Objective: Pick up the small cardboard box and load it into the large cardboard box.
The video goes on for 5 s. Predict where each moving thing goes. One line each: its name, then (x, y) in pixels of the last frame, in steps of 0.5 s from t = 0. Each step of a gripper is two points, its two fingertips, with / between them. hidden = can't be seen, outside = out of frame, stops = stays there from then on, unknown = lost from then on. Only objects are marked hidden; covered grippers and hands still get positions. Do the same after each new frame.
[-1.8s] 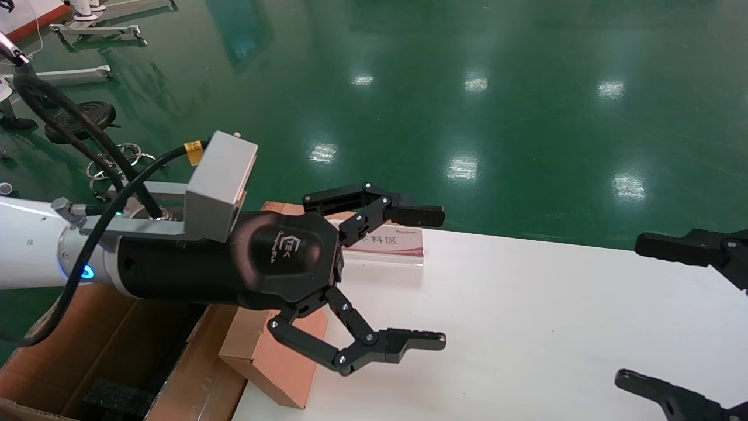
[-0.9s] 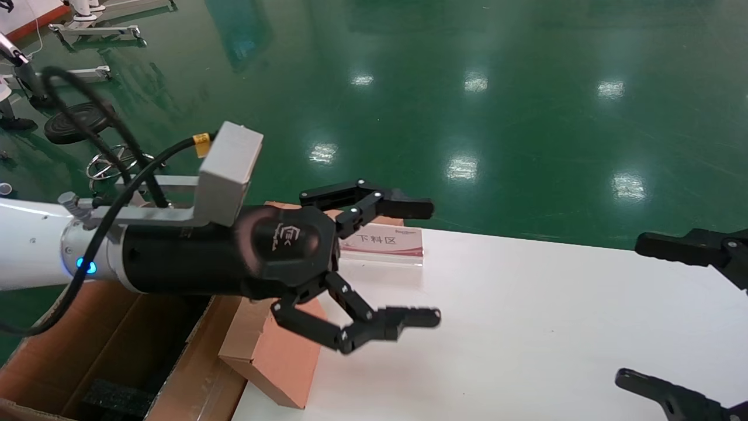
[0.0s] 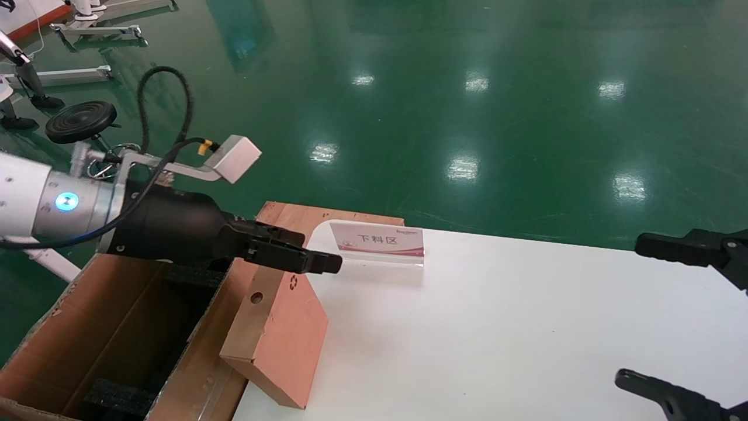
robot's left gripper: (345, 274)/(320, 246) (331, 279)/(299, 258) (305, 291)/(266, 272) (271, 294)/(229, 275) (284, 290)/(244, 273) (290, 306)/(251, 289) (288, 316)/(249, 300) (290, 315)/(251, 299) (289, 316)/(251, 300) (285, 315)/(257, 304) (278, 311)/(265, 305)
robot's right gripper: (624, 383)/(637, 242) (624, 383)/(637, 242) (624, 383)/(637, 242) (624, 383)/(637, 242) (624, 384)/(637, 242) (624, 384)/(637, 242) (624, 383)/(637, 242) (624, 383)/(637, 242) (622, 380)/(635, 244) (609, 358)/(621, 254) (598, 322)/(604, 278)

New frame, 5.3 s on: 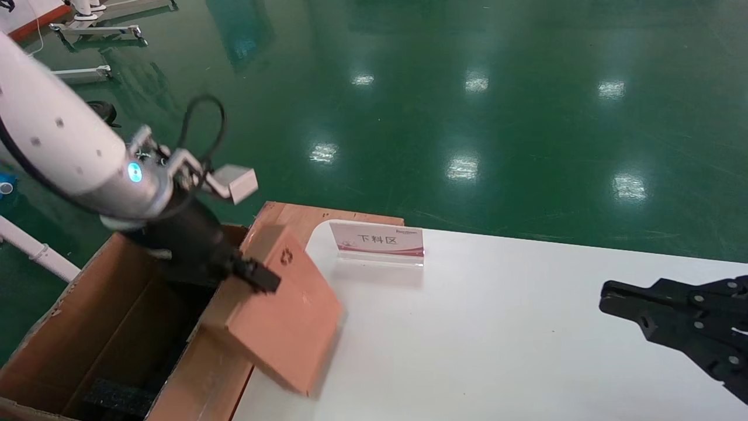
small cardboard box: (275, 309) (222, 129) (126, 84) (82, 254) (79, 290) (82, 288) (97, 298) (97, 309) (93, 304) (84, 302) (83, 295)
robot's left gripper: (269, 276)/(263, 273) (223, 126)/(218, 122) (133, 81)/(126, 76) (79, 211)/(71, 208) (72, 258)/(65, 254) (81, 263)/(76, 260) (97, 278)/(93, 275) (94, 287)/(89, 284) (85, 282)/(81, 279) (79, 282)/(74, 279) (77, 283)/(73, 280)
robot's right gripper: (597, 309)/(600, 289) (597, 302)/(598, 295) (597, 302)/(598, 295) (597, 302)/(598, 295) (597, 311)/(600, 287) (603, 342)/(612, 264) (617, 372)/(629, 247) (624, 383)/(637, 242) stops

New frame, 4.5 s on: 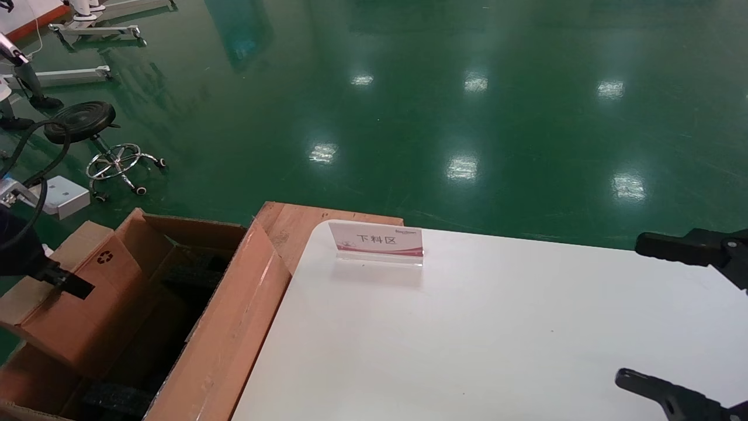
small cardboard box: (84, 302) (83, 295) (84, 295) (90, 305) (96, 315) (128, 327) (161, 340) (167, 343) stops
robot's left gripper: (79, 282)/(74, 279) (77, 283)/(73, 280) (79, 272)/(75, 269) (85, 289)/(81, 287) (85, 297)/(81, 295) (89, 298)/(76, 292) (104, 294)/(75, 279) (168, 237)/(136, 210) (220, 208)/(191, 176) (294, 245)/(273, 210) (372, 292)/(357, 248)

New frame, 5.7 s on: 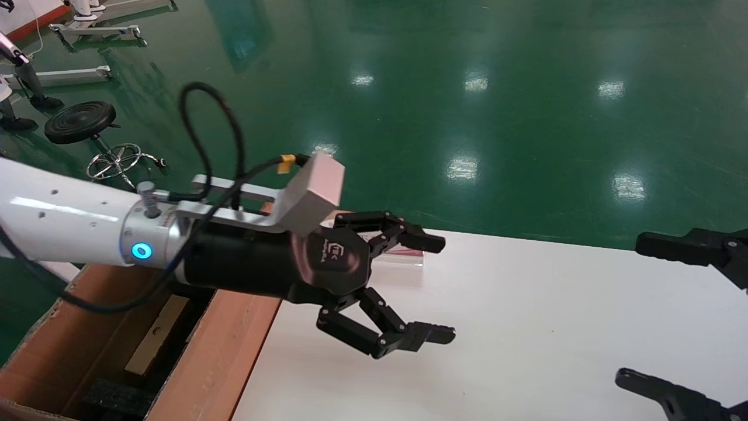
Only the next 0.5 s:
robot's left gripper: (447, 337)/(444, 260) (436, 341)/(439, 233)

